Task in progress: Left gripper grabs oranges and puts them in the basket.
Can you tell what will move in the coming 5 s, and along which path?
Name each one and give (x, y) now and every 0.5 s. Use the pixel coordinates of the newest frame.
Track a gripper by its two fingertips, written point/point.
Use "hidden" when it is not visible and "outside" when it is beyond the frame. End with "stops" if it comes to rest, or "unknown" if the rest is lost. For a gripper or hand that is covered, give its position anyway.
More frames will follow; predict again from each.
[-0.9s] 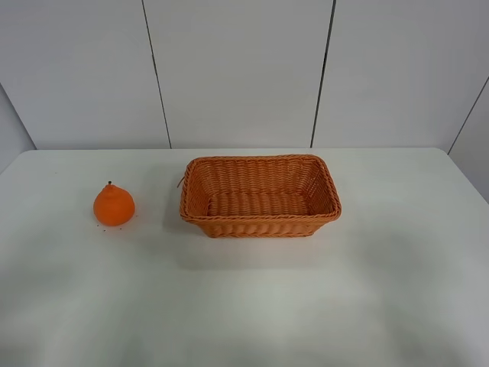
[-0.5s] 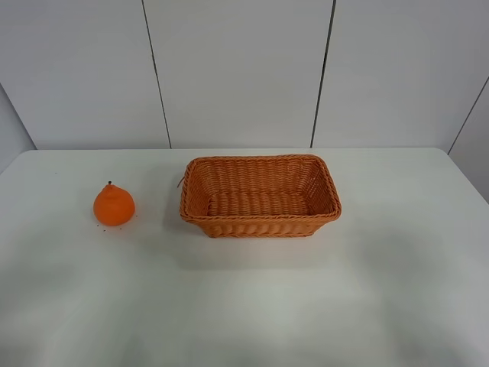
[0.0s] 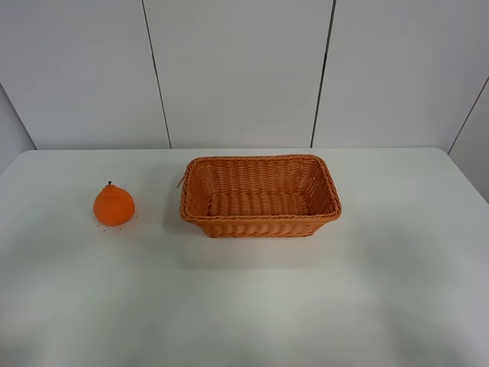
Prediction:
orange with stem: (114, 205) (114, 205) (114, 205) (114, 205) (113, 204) (111, 205) (109, 206) (107, 208) (124, 184) (143, 158) (168, 135)
black robot gripper: outside (0, 179)/(33, 173) (20, 170)/(66, 165) (57, 178)/(99, 173) (88, 193)/(124, 190) (95, 200)/(128, 200) (93, 204)/(124, 206) (91, 207)/(120, 211) (107, 182)/(134, 188) (125, 153)/(150, 161) (149, 128)/(173, 138)

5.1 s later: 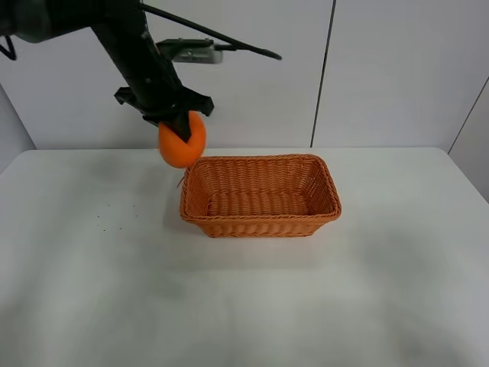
orange with stem: (182, 139) (243, 178) (250, 194) (255, 200) (259, 200) stops
black robot gripper: (163, 131)/(187, 142) (227, 169)/(246, 180) (236, 185)/(254, 196) (234, 186)/(266, 199) (229, 144)/(266, 157) (186, 131)/(223, 141) (100, 133)/(137, 135) (68, 139)/(109, 139) (34, 158)/(82, 157) outside outside

